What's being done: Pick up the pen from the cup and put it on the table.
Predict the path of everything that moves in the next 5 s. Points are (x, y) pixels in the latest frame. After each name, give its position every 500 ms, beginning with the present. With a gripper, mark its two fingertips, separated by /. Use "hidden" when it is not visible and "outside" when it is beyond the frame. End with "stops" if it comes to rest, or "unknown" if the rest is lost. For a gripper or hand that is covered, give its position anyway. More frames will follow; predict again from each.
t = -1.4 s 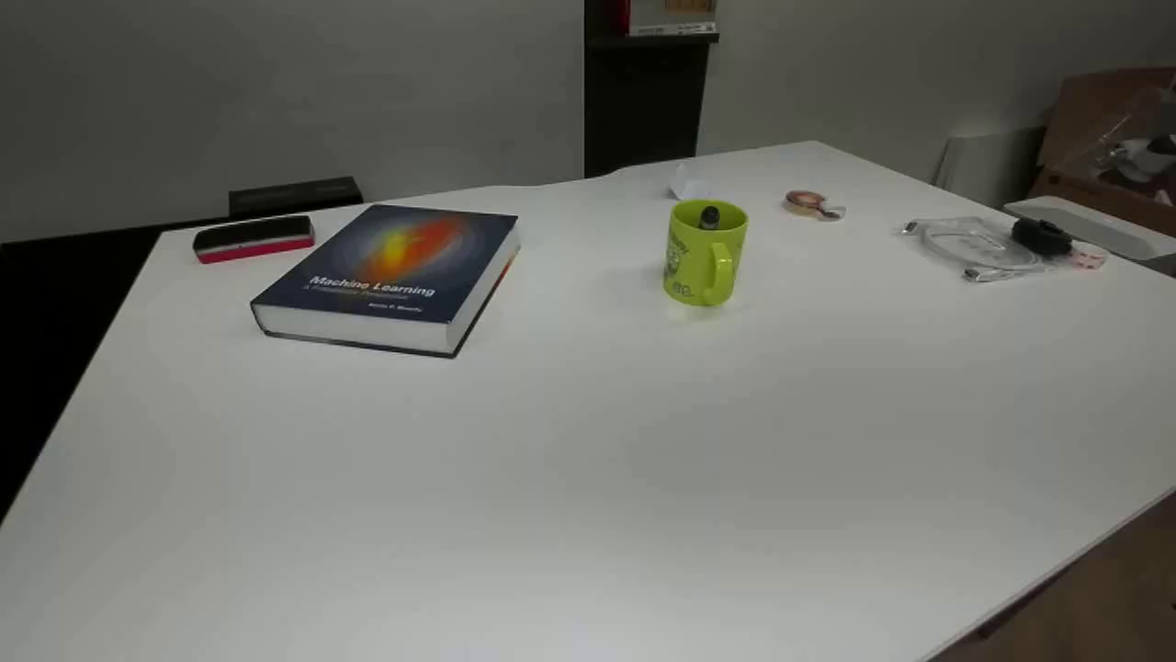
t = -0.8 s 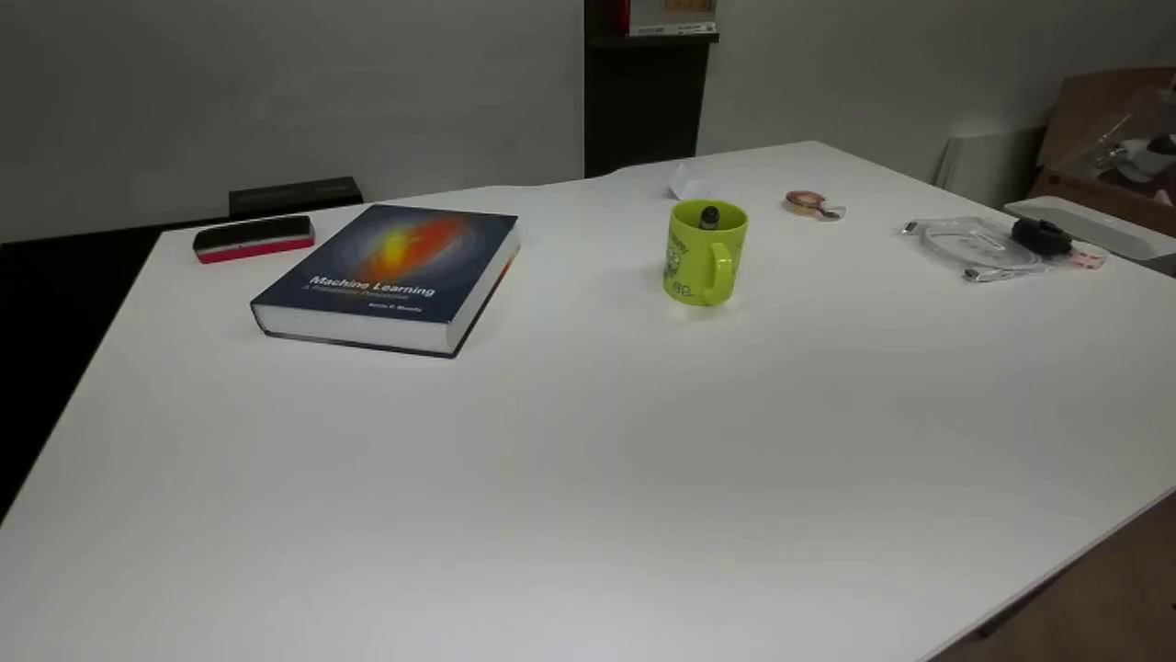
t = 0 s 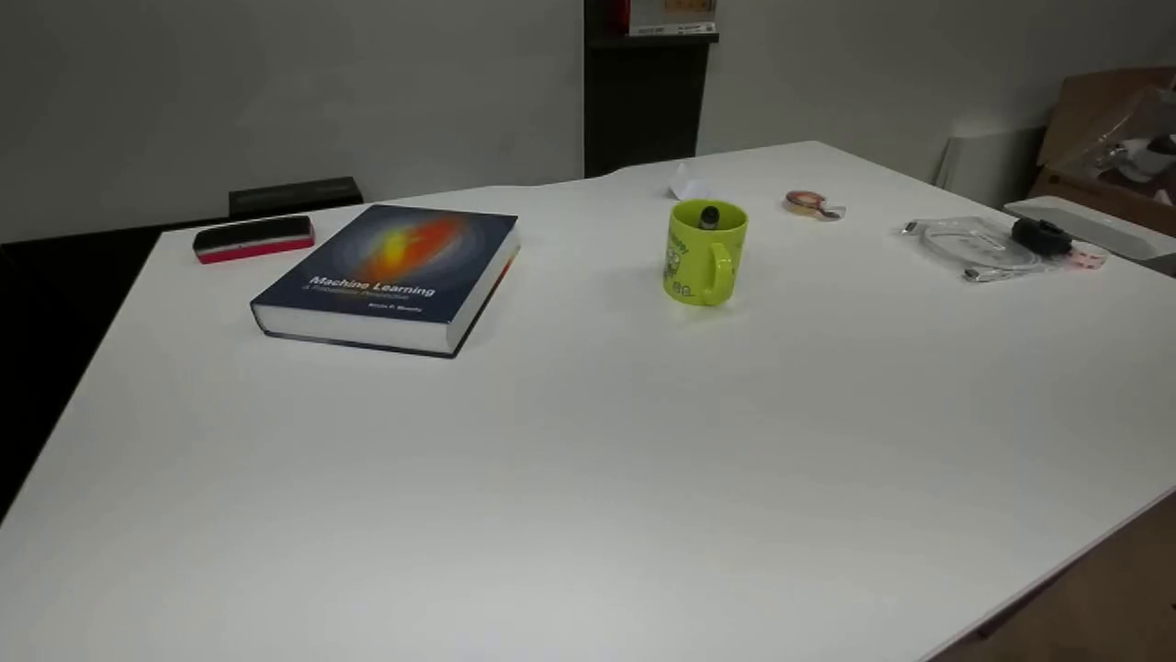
black and gray marker pen: (702, 248) (702, 248) (702, 248) (702, 248) (702, 248) (702, 248) (702, 248) (702, 248) (702, 248) (705, 236) (716, 190)
gripper: outside outside outside outside (838, 77)/(733, 82) (789, 180)/(696, 185) (768, 189)/(680, 192) (758, 197)/(673, 199) (745, 223)/(688, 225) (725, 222)/(705, 222) (736, 169)/(715, 170)

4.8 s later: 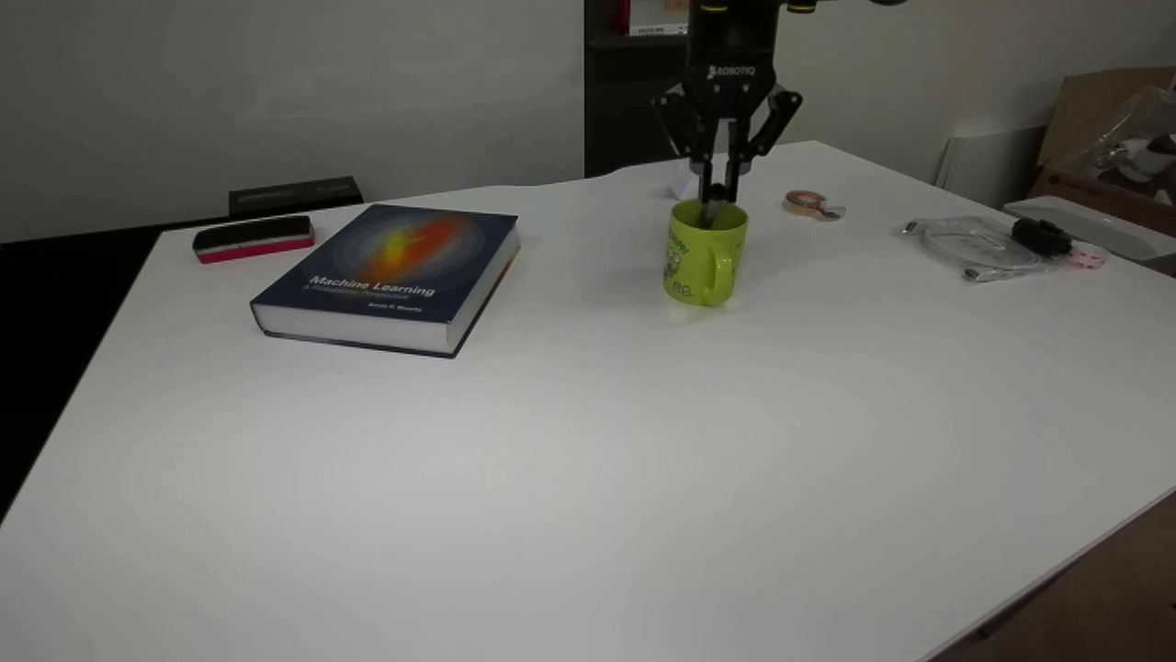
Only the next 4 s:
black and gray marker pen: (707, 226) (739, 143) (742, 140) (699, 183) (652, 209) (677, 245) (687, 284) (694, 319) (690, 343)
gripper: (727, 203)/(707, 204) (767, 102)/(742, 103) (796, 77)/(769, 81) (716, 179)/(696, 185) (681, 201)/(663, 208) (710, 239)/(693, 247) (727, 284)/(710, 292) (735, 321)/(718, 331) (766, 327)/(721, 352)

